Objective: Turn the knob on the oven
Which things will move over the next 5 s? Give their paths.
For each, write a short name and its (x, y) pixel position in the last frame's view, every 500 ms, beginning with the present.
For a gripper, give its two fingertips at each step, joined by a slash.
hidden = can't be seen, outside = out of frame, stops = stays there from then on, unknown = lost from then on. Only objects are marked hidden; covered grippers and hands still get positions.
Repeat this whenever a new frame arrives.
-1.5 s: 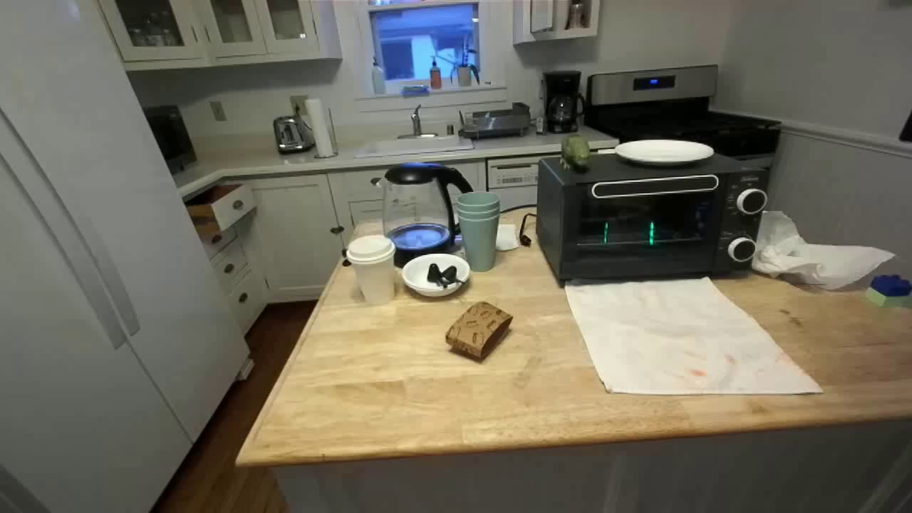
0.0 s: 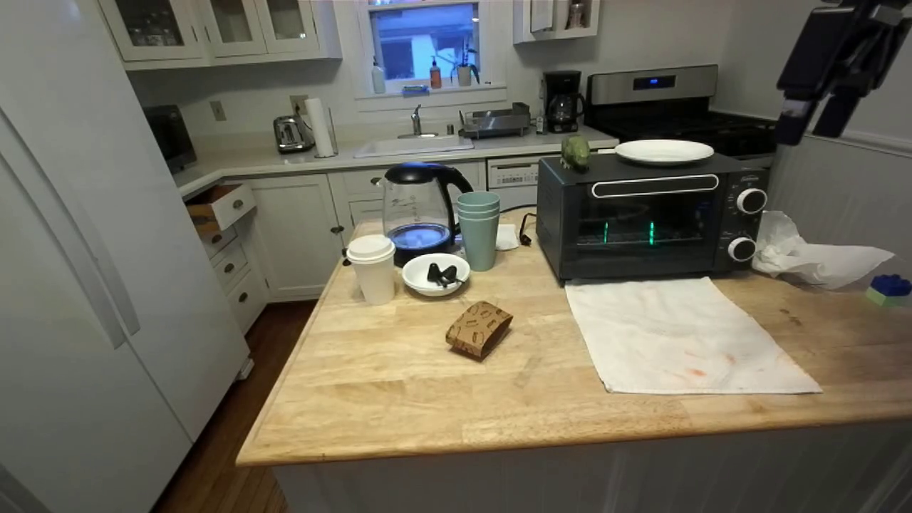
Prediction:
gripper: (822, 136)/(783, 144) (789, 146)/(753, 150) (792, 162)/(758, 167) (792, 152)/(756, 159) (788, 154)/(745, 163) (804, 169)/(753, 181) (802, 182)/(749, 194) stops

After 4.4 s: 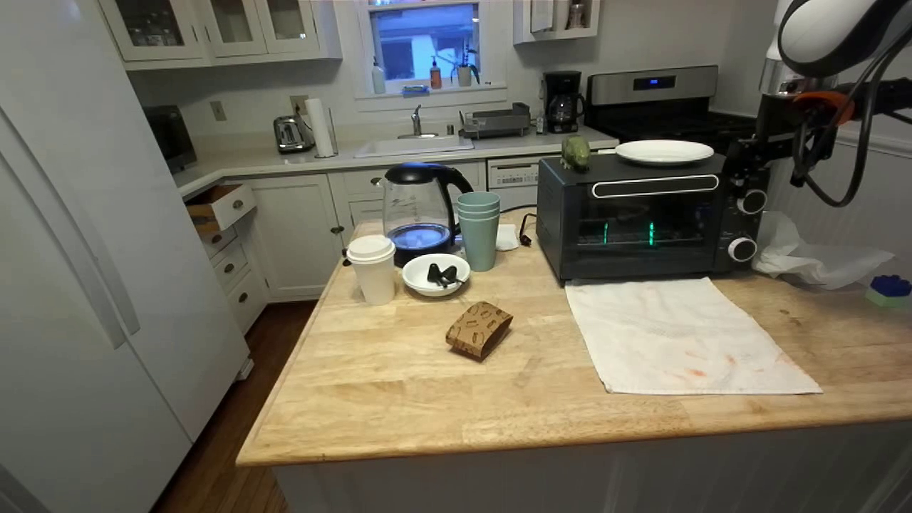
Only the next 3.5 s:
gripper: (793, 183)/(741, 194) (795, 181)/(742, 193) (799, 178)/(746, 189) (800, 178)/(747, 189) (808, 174)/(753, 185) (814, 172)/(759, 184) (858, 144)/(799, 157) (910, 111)/(849, 119)

